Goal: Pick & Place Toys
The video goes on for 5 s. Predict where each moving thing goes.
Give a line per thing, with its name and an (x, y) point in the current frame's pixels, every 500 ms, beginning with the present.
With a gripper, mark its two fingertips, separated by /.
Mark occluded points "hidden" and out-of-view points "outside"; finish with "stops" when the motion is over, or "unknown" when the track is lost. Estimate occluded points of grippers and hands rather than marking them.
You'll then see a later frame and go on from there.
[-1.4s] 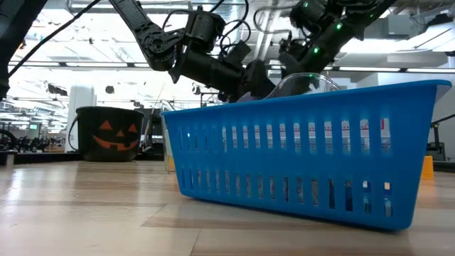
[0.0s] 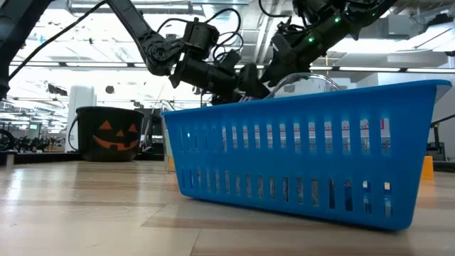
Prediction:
robot's left gripper: (253, 101)/(271, 93) (252, 103)/(270, 96) (257, 99)/(274, 91) (258, 97)/(275, 88) (259, 64)/(272, 49) (213, 19)/outside outside outside stops
robot's right gripper: (261, 82)/(268, 86) (261, 97)/(268, 101) (268, 97)/(275, 101) (267, 86)/(274, 91) (293, 72)/(296, 78) (295, 73)/(303, 79) (334, 107)/(333, 112) (382, 115)/(372, 115) (407, 114)/(385, 111) (413, 137)/(390, 131) (408, 163)/(385, 155)

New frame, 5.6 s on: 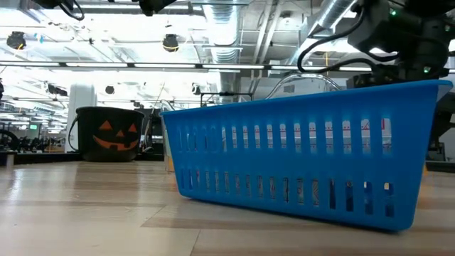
small orange toy block: (409, 168) hidden hidden (411, 165) hidden (335, 47) (318, 58) (309, 78) (311, 75) hidden hidden
robot's right gripper: (398, 166)/(378, 159) (388, 170)/(372, 164) (394, 182)/(380, 177) (393, 159)/(380, 157) (349, 77)/(349, 87) (321, 40)/(321, 60) (307, 56)/(307, 76) (301, 83)/(302, 98) (302, 77)/(301, 94) (302, 74)/(300, 96) (301, 72)/(299, 94)

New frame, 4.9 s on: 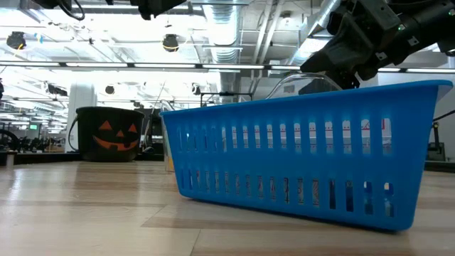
orange hollow toy block: (183, 163) (183, 163) (183, 163) (183, 163) (183, 163) (183, 163) (183, 163) (183, 163) (160, 162) (109, 162) (70, 163)
orange two-stud toy block: hidden hidden hidden hidden hidden hidden hidden hidden hidden (141, 162) (109, 162)
robot's left gripper: outside (181, 22)/(189, 6) (158, 79)/(160, 76) (152, 105)/(158, 105) (170, 125)/(170, 125) (197, 143)/(197, 143) (196, 145)/(196, 145) (203, 154)/(203, 154) (177, 154)/(177, 154) (112, 156)/(112, 156) (141, 86)/(141, 86)
robot's right gripper: (301, 72)/(299, 94) (302, 71)/(300, 94) (317, 38)/(307, 70) (325, 18)/(311, 55) (326, 20)/(311, 56) (330, 27)/(314, 62) (331, 26)/(314, 61) (331, 27)/(314, 61) (333, 31)/(316, 65) (333, 29)/(316, 63) (303, 54)/(306, 78)

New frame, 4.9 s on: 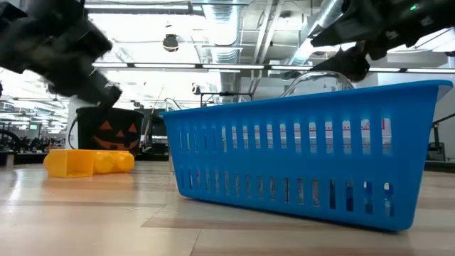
robot's left gripper: (111, 107)/(111, 107) (173, 105)/(173, 105) (182, 117)/(182, 117) (174, 128)/(174, 128) stops
robot's right gripper: (311, 46)/(308, 73) (300, 99)/(315, 110) (300, 106)/(306, 110) (282, 120)/(282, 120) (280, 143)/(280, 143) (283, 142)/(283, 142) (277, 136)/(277, 136) (251, 102)/(251, 102) (237, 124)/(237, 124) (235, 130)/(235, 130) (228, 120)/(228, 120)

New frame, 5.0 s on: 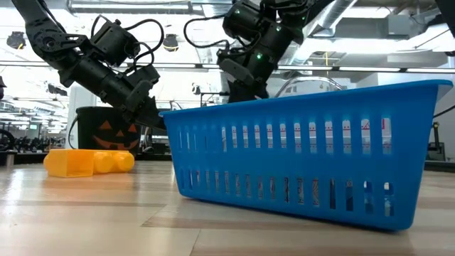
blue plastic basket: (303, 154) (303, 154) (303, 154) (303, 154) (303, 154) (303, 154) (303, 154) (303, 154) (303, 154) (303, 154) (293, 155)
robot's right gripper: (228, 120)/(228, 120) (253, 115)/(253, 115) (296, 114)/(296, 114) (281, 129)/(281, 129) (274, 128)/(274, 128) (272, 56)/(272, 56) outside outside outside (341, 66)/(341, 66) (316, 109)/(316, 109)

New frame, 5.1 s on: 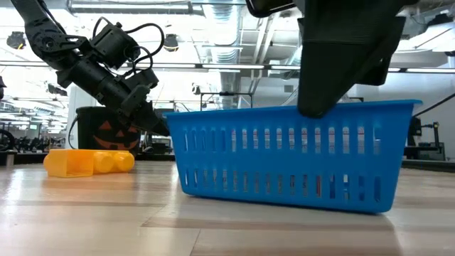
robot's left gripper: (170, 134)/(170, 134) (169, 134)/(169, 134) (169, 134)/(169, 134) (169, 134)/(169, 134) (165, 133)/(165, 133) (150, 93)/(150, 92) (141, 98)/(129, 69) (150, 50)/(141, 14) (113, 133)/(129, 128) (103, 154)/(119, 153) (97, 165)/(111, 169)
robot's right gripper: (308, 111)/(308, 111) (269, 90)/(269, 90) (264, 110)/(264, 110) (258, 111)/(258, 111) (241, 46)/(241, 46) (303, 4)/(304, 4) outside outside outside stops

